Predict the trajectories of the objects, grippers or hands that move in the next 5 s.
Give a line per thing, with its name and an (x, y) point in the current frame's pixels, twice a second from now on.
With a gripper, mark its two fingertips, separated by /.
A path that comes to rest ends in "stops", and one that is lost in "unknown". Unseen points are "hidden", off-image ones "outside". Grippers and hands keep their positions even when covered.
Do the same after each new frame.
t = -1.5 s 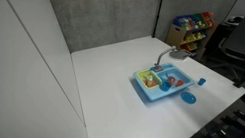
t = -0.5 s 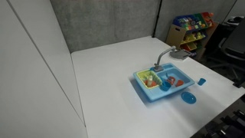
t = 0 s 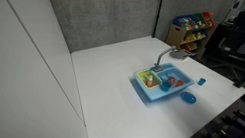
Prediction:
gripper: (233, 53)/(225, 56) (213, 54)/(203, 58) (193, 57)/(183, 60) (181, 64)/(171, 67) (178, 70)/(168, 74) (177, 71)/(167, 76) (169, 75)/(160, 79) (165, 76)/(157, 80) (163, 79)/(158, 81) (162, 78)/(160, 80) (162, 78)/(161, 79)

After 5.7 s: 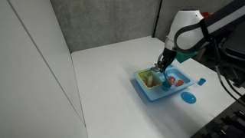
blue toy knife: (165, 76) (174, 70) (191, 68) (208, 66) (214, 64) (213, 64) (210, 63) (207, 66) (208, 70) (207, 71) (206, 72)
gripper: (163, 71)/(161, 72) (171, 64)/(169, 65) (190, 62)/(188, 63) (208, 62)/(206, 62) (213, 60)/(211, 60) (213, 60)/(211, 60) (210, 58)/(208, 58) (208, 62)/(205, 62) (209, 66)/(207, 66) (208, 67)/(205, 67) (207, 68)/(204, 68)

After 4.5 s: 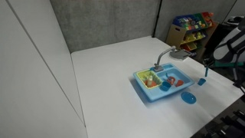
blue toy knife: (207, 71) (206, 72) (206, 73) (205, 74) (206, 76) (206, 77) (206, 76) (205, 77) (204, 77) stops
gripper: (207, 67)/(205, 67) (207, 68)/(204, 68) (206, 69)/(204, 69) (207, 69)/(204, 69) (207, 71)/(205, 71) (207, 72)/(205, 72) (207, 71)/(204, 71) (206, 71)/(204, 71) (208, 72)/(202, 72) (213, 71)/(200, 71) (212, 68)/(200, 68)

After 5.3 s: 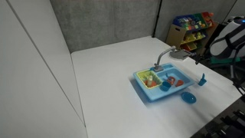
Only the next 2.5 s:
gripper: (209, 64)/(196, 64) (202, 61)/(190, 62) (202, 60)/(190, 61) (210, 57)/(197, 58) (219, 49)/(205, 51) (222, 41)/(210, 43)

